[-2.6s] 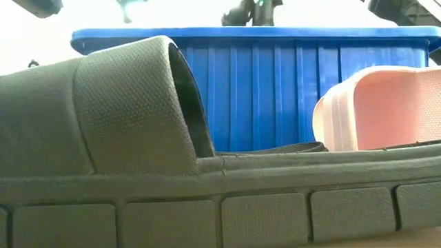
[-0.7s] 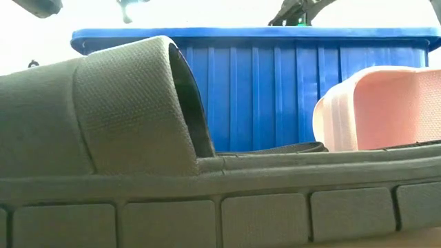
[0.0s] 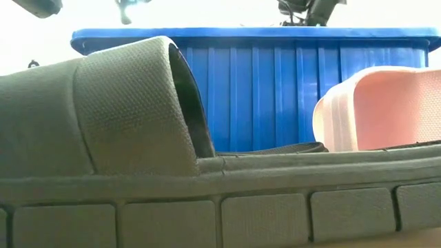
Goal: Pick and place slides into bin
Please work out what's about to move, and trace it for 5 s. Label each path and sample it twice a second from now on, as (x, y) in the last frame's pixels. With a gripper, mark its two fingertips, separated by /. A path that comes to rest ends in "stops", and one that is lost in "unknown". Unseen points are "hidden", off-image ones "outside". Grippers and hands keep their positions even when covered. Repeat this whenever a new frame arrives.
blue plastic bin: (257, 100) (257, 100) (267, 97) (271, 96) stops

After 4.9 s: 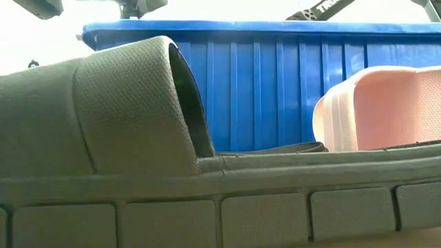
pink slide: (385, 120) (385, 120) (385, 120) (385, 120) (385, 120) (385, 120) (385, 120) (385, 120) (385, 120) (385, 120) (390, 100)
right gripper: outside outside outside outside outside outside outside outside (333, 60)/(388, 54) (331, 77)/(378, 80) (345, 66)/(378, 70)

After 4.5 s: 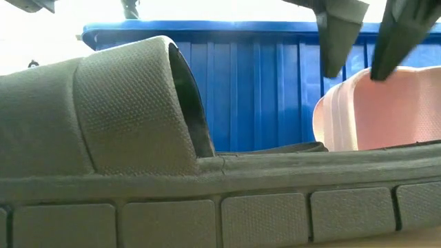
pink slide: (385, 120) (390, 100) (396, 81) (388, 60) (325, 31) (276, 11) (287, 23) hidden hidden hidden hidden
right gripper: (331, 77)/(378, 80) (345, 66)/(378, 70) (358, 56)/(378, 60) (369, 47)/(378, 52) outside outside (294, 25)/(306, 25) outside outside outside outside

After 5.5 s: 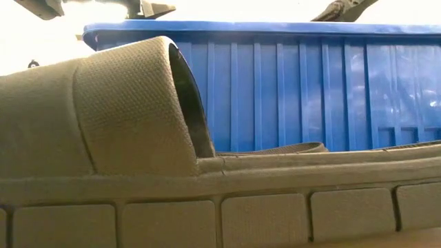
right gripper: outside outside (287, 34)/(296, 40) (302, 14)/(307, 22) (316, 25)/(322, 30) (318, 37)/(327, 41) outside outside outside outside outside

